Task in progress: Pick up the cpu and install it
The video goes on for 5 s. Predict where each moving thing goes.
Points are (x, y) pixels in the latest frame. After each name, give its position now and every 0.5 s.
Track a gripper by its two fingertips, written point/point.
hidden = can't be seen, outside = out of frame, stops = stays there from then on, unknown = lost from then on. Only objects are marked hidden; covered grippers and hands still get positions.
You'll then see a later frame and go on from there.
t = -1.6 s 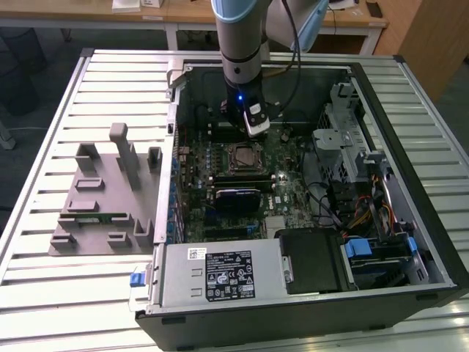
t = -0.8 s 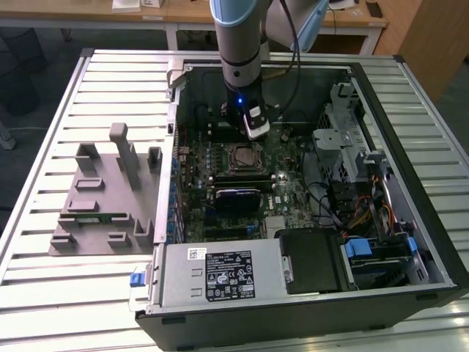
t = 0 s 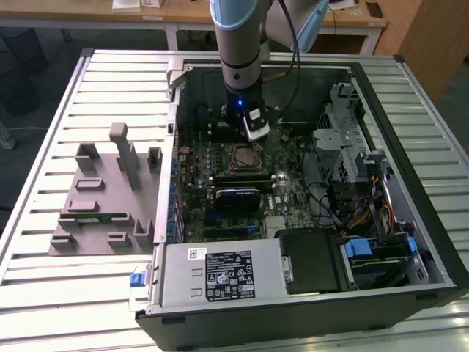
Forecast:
gripper: (244, 165)/(244, 165) (244, 165)/(244, 165) (244, 164)/(244, 164) (244, 160)/(244, 160) (245, 156)/(244, 156) (245, 154)/(244, 154) (245, 154)/(244, 154) (245, 155)/(245, 155) (246, 158)/(245, 158) stops

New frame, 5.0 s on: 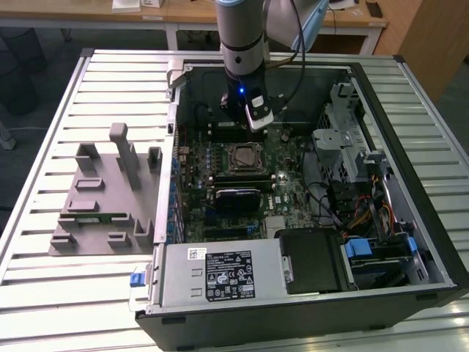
gripper: (246, 160)/(246, 160) (246, 160)/(246, 160) (245, 163)/(245, 163) (242, 167)/(242, 167) (239, 170)/(238, 170) (239, 170)/(238, 170) (240, 170)/(240, 170) (243, 171)/(242, 171) (243, 173)/(243, 173) stops

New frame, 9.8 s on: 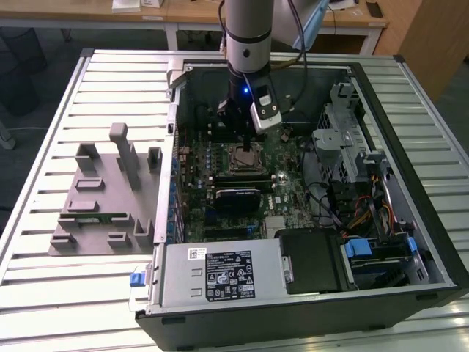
gripper: (241, 171)/(241, 171) (242, 173)/(241, 173) (242, 175)/(242, 175) (242, 177)/(242, 177) (243, 179)/(243, 179) (244, 182)/(244, 182) (244, 185)/(244, 185) stops

